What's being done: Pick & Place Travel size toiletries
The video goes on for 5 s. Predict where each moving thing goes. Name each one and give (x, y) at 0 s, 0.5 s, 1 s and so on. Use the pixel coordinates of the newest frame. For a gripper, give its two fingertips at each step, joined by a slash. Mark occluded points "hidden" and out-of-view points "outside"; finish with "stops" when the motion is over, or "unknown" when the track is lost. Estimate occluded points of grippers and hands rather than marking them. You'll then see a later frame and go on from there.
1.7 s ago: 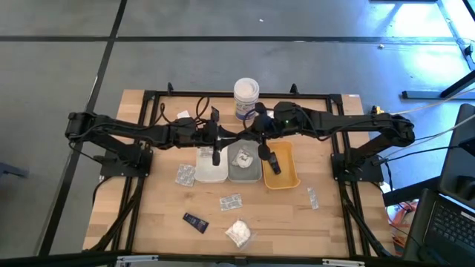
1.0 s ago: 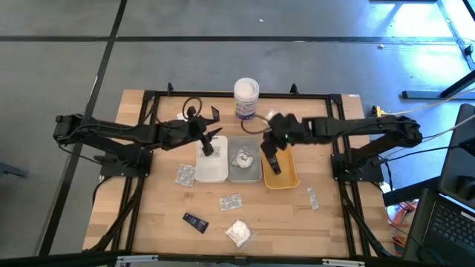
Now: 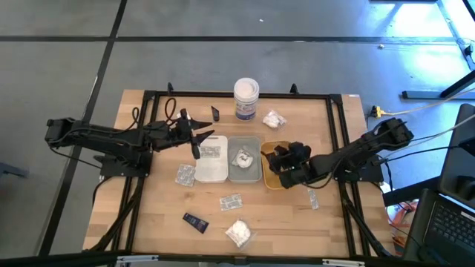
robot's left gripper: (213, 124)/(215, 130) (213, 123)/(215, 129) (213, 127)/(215, 133) (214, 135)/(215, 141) (213, 136)/(214, 142) (212, 142)/(213, 147) (205, 175)/(204, 180) (200, 196)/(197, 202) (206, 202)/(202, 209) (212, 207)/(209, 213) (208, 190)/(206, 197)
robot's right gripper: (278, 147)/(278, 147) (277, 154)/(279, 153) (275, 149)/(282, 147) (297, 149)/(299, 148) (302, 173)/(302, 173) (299, 174)/(299, 174) (297, 148)/(297, 147) (298, 129)/(299, 128) (298, 123)/(301, 120) stops

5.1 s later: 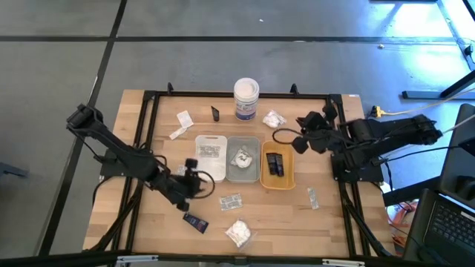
robot's left gripper: (207, 182)/(206, 189) (198, 151)/(198, 158) (191, 120)/(194, 126) (184, 105)/(187, 110) (182, 108)/(185, 112) (184, 107)/(187, 111) (185, 111)/(186, 115) (187, 111)/(187, 116) (186, 114)/(187, 118) (188, 110)/(188, 114) (188, 111)/(188, 114)
robot's right gripper: (297, 120)/(298, 118) (290, 105)/(292, 103) (289, 92)/(292, 88) (286, 84)/(289, 81) (284, 84)/(287, 81) (283, 86)/(286, 82) stops

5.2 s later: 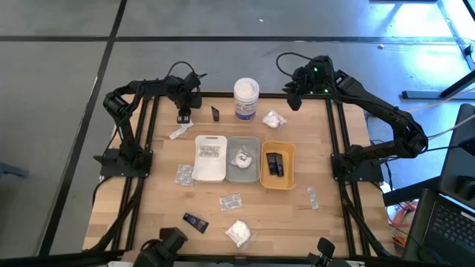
flat white packet: (185, 119) (183, 124) (183, 127) (183, 127) (183, 127) (183, 127) (185, 126) (186, 128) (188, 130) (192, 130) (195, 130)
robot's left gripper: (188, 112)/(188, 116) (187, 117)/(187, 120) (184, 116)/(184, 120) (186, 117)/(186, 121) (184, 118)/(184, 121) (184, 120)/(184, 124) (184, 122)/(184, 122) (184, 122)/(184, 122) (181, 126)/(181, 126) (181, 122)/(181, 122) (187, 120)/(187, 120)

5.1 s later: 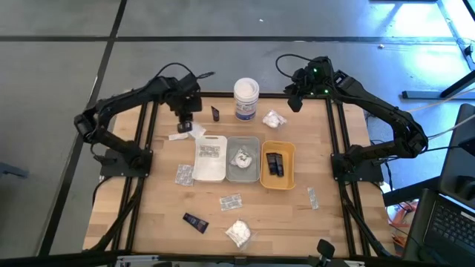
flat white packet: (196, 130) (211, 144) (212, 153) stops
robot's left gripper: (193, 121)/(193, 121) (206, 135)/(206, 135) (207, 149)/(207, 149) (208, 149)/(208, 149) (203, 148)/(206, 152) (215, 155)/(215, 159) (209, 158)/(209, 160) (196, 143)/(197, 146) (189, 133)/(190, 135) stops
robot's right gripper: (284, 91)/(285, 88) (284, 91)/(285, 88) (284, 91)/(285, 89) (284, 92)/(285, 89) (284, 91)/(285, 89) (284, 97)/(285, 94) (281, 111)/(284, 105) (277, 120)/(280, 111) (273, 123)/(276, 115) (273, 124)/(275, 117) (272, 127)/(274, 121)

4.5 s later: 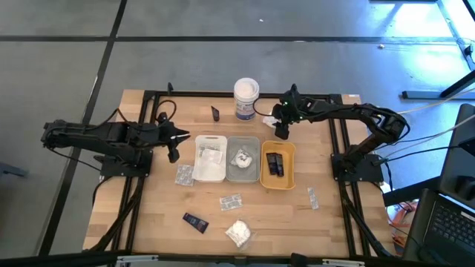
small bag of cotton: (275, 119) (275, 119) (275, 119) (275, 119) (275, 119) (276, 120) (276, 120) (278, 120) (278, 121) (267, 132) (248, 154)
robot's right gripper: (273, 124)/(275, 117) (272, 127)/(274, 121) (274, 130)/(275, 124) (272, 126)/(274, 119) (274, 125)/(276, 119) (278, 122)/(280, 115) (279, 124)/(280, 121) (283, 121)/(284, 121) (282, 120)/(282, 120) (274, 129)/(274, 129) (253, 151)/(253, 151)

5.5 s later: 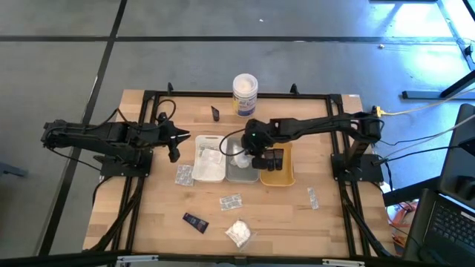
robot's right gripper: (245, 154)/(245, 154) (247, 157)/(247, 151) (248, 159)/(248, 150) (264, 170)/(262, 164) (272, 184)/(272, 181) (280, 197)/(280, 196) (304, 210)/(308, 203) (311, 212)/(319, 205) (313, 208)/(320, 202) (313, 206)/(320, 201) (314, 204)/(319, 201)

